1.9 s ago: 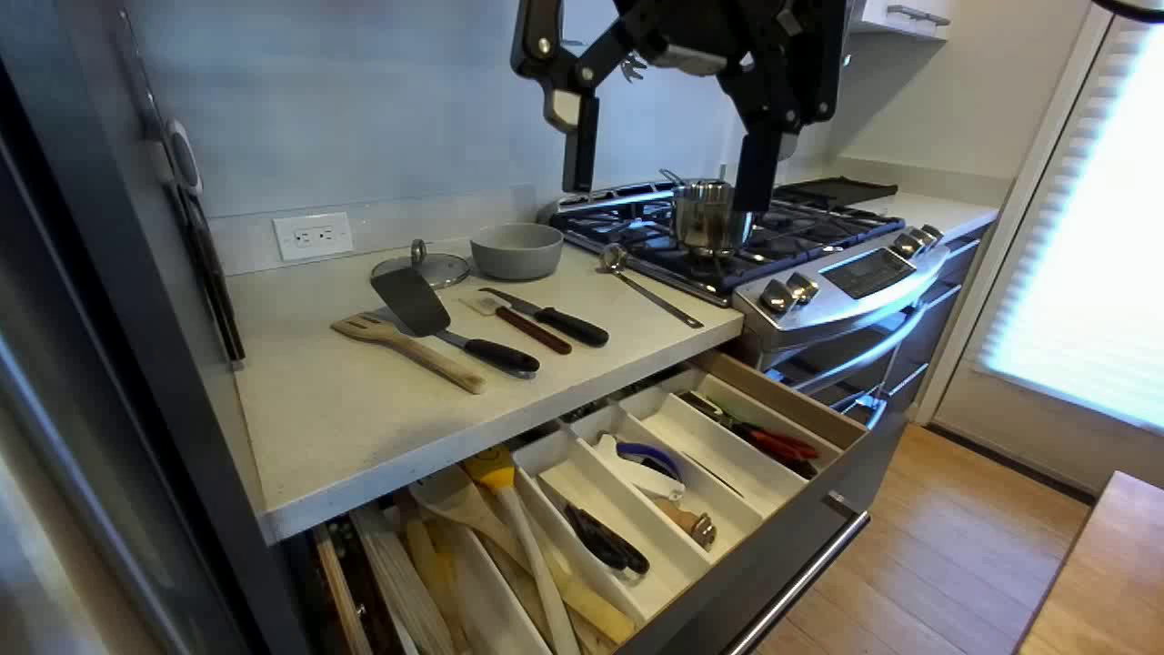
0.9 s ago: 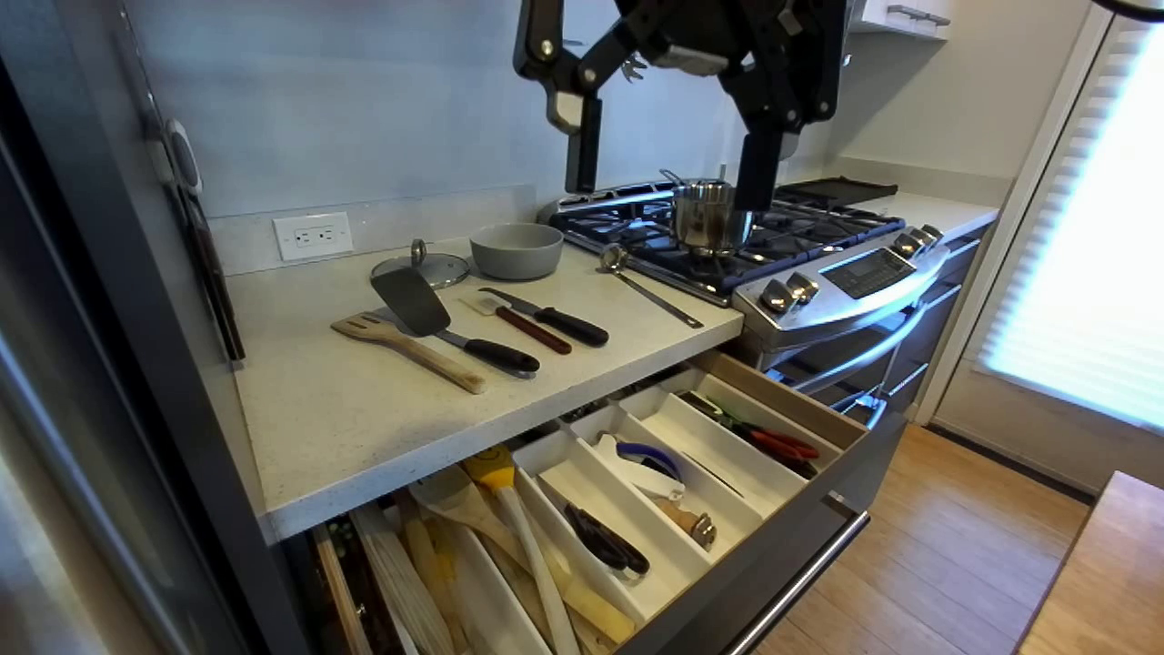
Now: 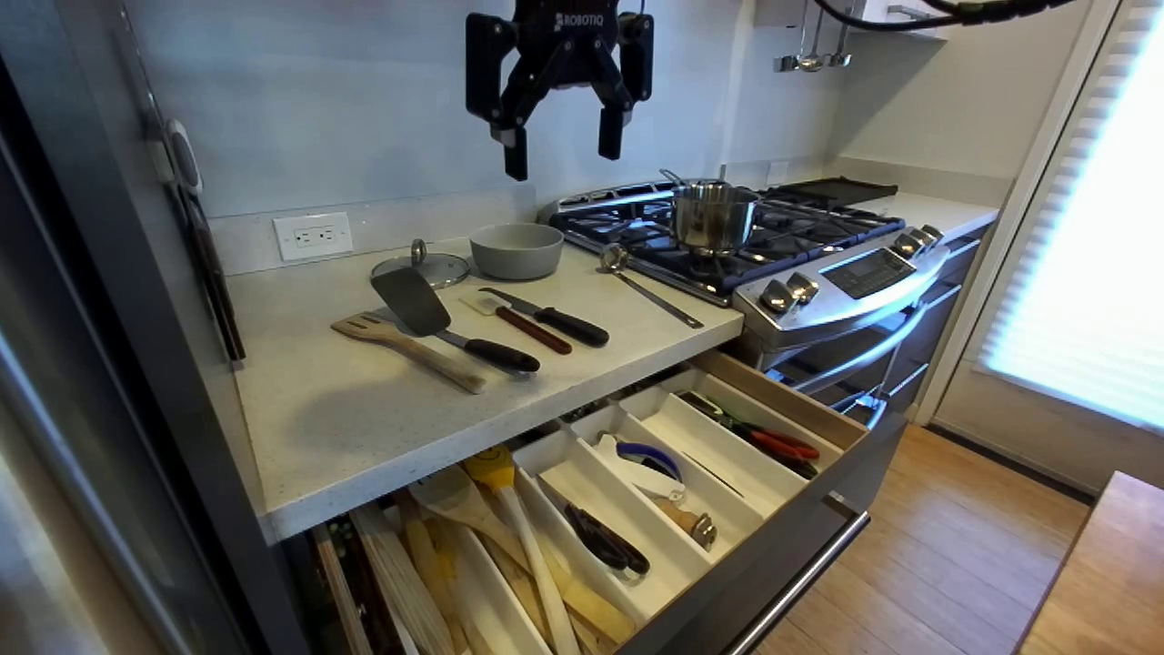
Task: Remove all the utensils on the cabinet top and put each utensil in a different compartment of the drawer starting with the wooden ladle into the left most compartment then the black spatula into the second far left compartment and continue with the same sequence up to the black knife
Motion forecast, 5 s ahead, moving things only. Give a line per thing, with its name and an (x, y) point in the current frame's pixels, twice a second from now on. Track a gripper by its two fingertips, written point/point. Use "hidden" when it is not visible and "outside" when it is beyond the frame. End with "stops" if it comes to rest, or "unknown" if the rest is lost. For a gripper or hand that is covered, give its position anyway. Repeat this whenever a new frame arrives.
gripper: (605, 156)/(522, 176) (602, 166)/(521, 186) (551, 230)/(485, 240) (514, 279)/(455, 293) (514, 274)/(453, 287) (506, 299)/(449, 312) (477, 319)/(419, 335) (454, 336)/(404, 351) (436, 352)/(409, 361) (439, 351)/(395, 366) (422, 359)/(406, 364)

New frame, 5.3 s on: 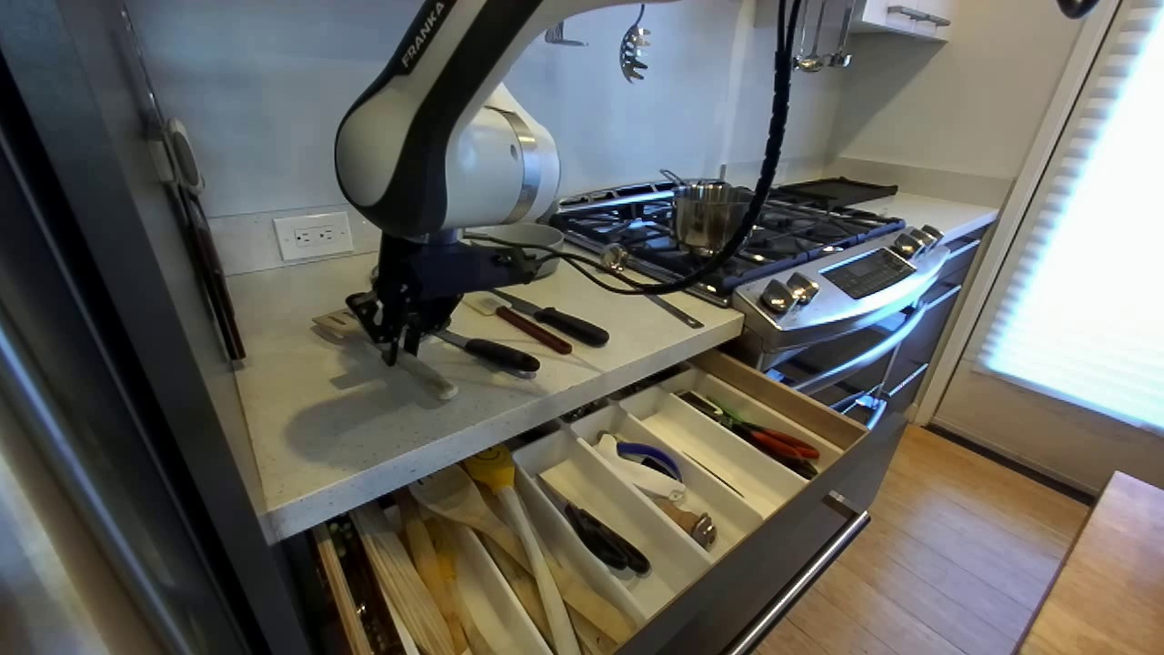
wooden slotted spatula: (384, 349) (358, 344) (347, 345) (425, 376) (485, 391) (538, 406) (547, 433) (540, 456) (521, 476) (526, 547) (524, 566)
gripper: (407, 357)/(390, 362) (372, 327)/(352, 330) (374, 355)/(349, 355) (458, 385)/(434, 384) (516, 394)/(494, 393) (585, 409)/(565, 406) (601, 433)/(581, 432) (577, 467)/(558, 469) (556, 482)/(536, 485) (541, 481)/(509, 488) (532, 438)/(457, 448)

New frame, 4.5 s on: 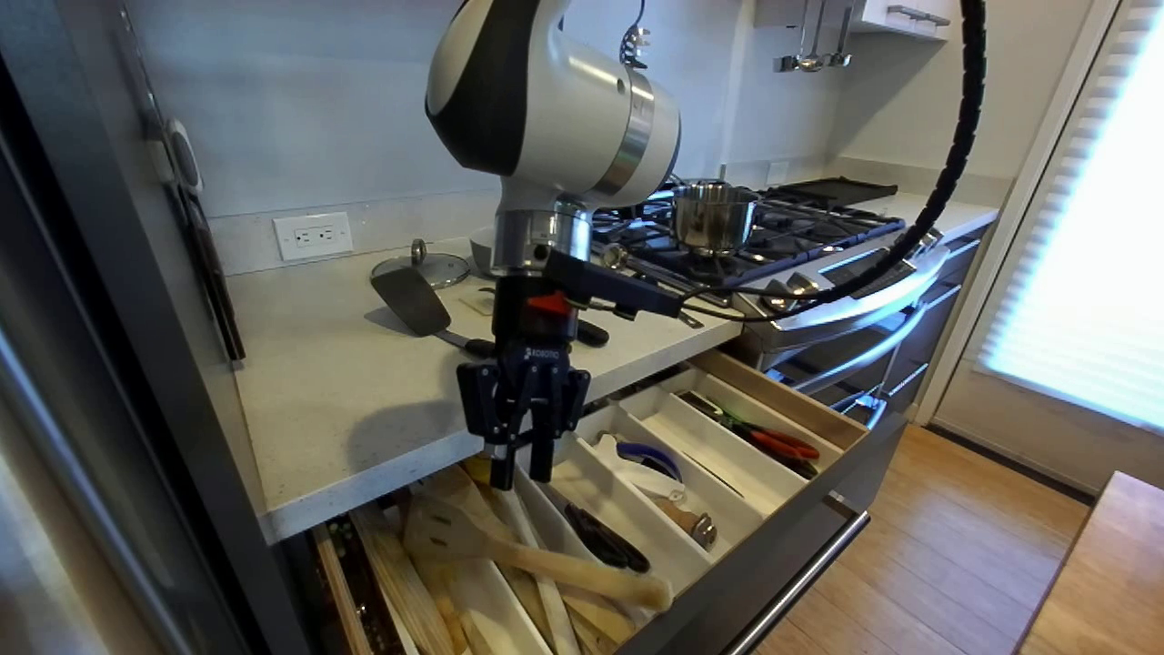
gripper: (541, 480)/(507, 488) (530, 432)/(454, 441) (524, 337)/(459, 346) (539, 307)/(484, 323) (512, 312)/(459, 329) (479, 339)/(447, 349) (463, 344)/(458, 345) (478, 318)/(443, 330) (495, 334)/(451, 349) (481, 352)/(463, 359) (472, 346)/(450, 351)

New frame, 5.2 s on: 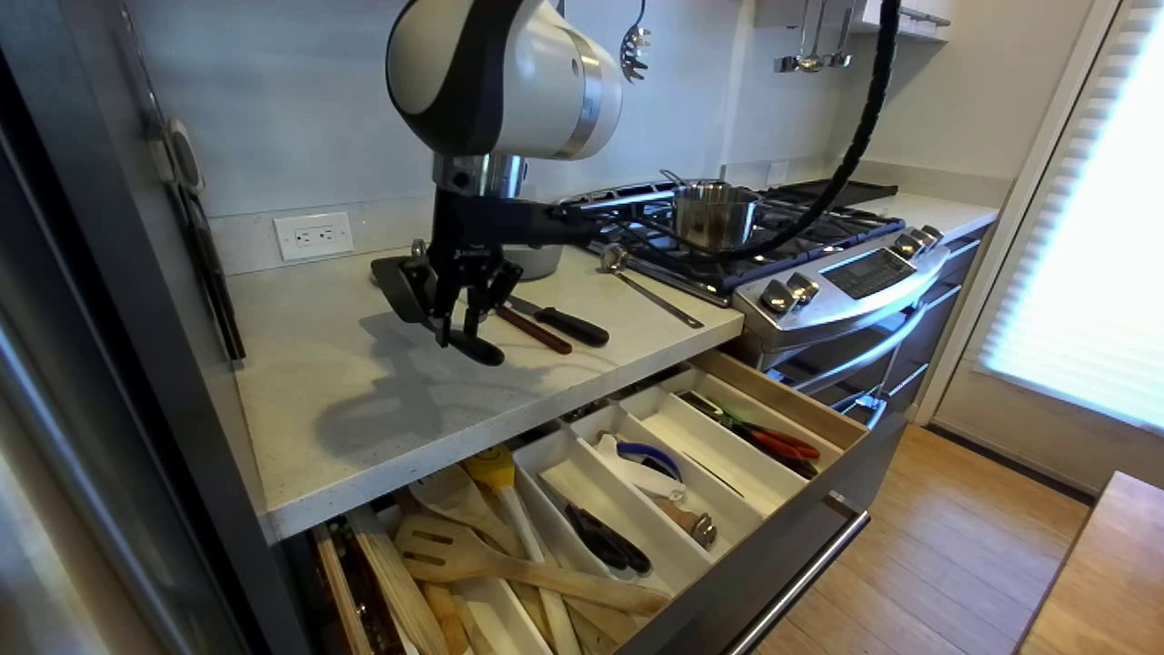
black spatula: (433, 317) (469, 339) (547, 374) (630, 410) (687, 438) (677, 448) (635, 452) (605, 486) (602, 506) stops
gripper: (467, 340)/(444, 344) (497, 361)/(470, 362) (584, 396)/(555, 396) (677, 428)/(648, 427) (754, 445)/(730, 451) (710, 456)/(690, 465) (664, 470)/(644, 479) (626, 476)/(605, 484) (617, 437)/(566, 452) (612, 317)/(551, 324) (613, 288)/(555, 295)

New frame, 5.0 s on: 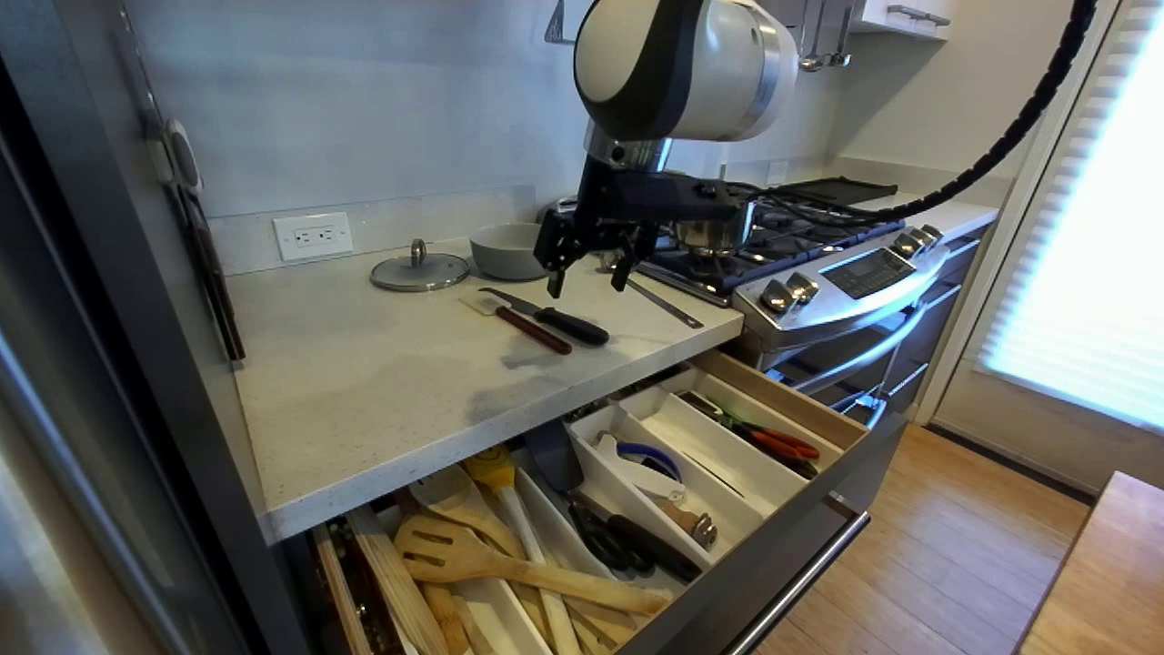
red-handled white spatula: (515, 322) (515, 322) (515, 322) (513, 322) (505, 325) (496, 329) (523, 329) (554, 331) (650, 351) (721, 376) (726, 419)
gripper: (613, 288)/(555, 295) (586, 306)/(530, 316) (574, 313)/(521, 327) (555, 325)/(504, 337) (531, 334)/(508, 339) (513, 337)/(500, 340) (509, 328)/(495, 330) (578, 339)/(563, 341) (675, 352)/(661, 354) (745, 374)/(732, 376) (758, 420)/(746, 423)

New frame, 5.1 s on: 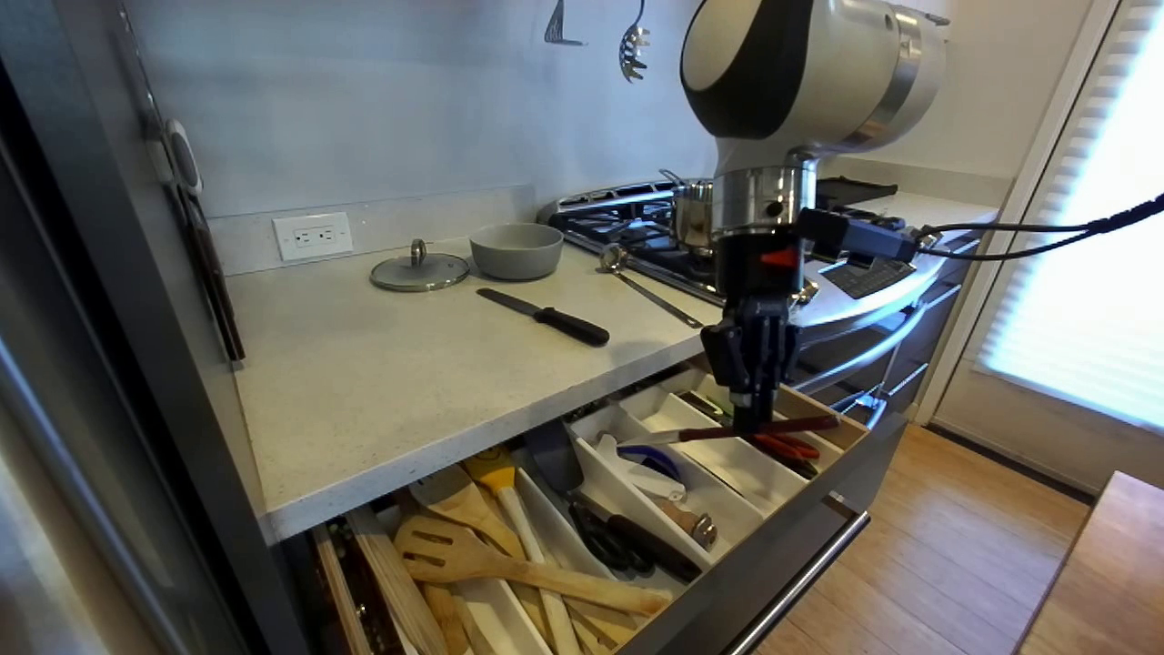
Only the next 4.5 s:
red-handled white spatula: (727, 431) (714, 433) (682, 446) (660, 471) stops
gripper: (760, 428)/(749, 432) (741, 431)/(732, 437) (695, 436)/(686, 442) (677, 436)/(655, 449) (664, 380)/(617, 402) (651, 281)/(600, 294) (622, 274)/(572, 286) (589, 302)/(539, 316) (584, 313)/(538, 327) (572, 327)/(554, 333)

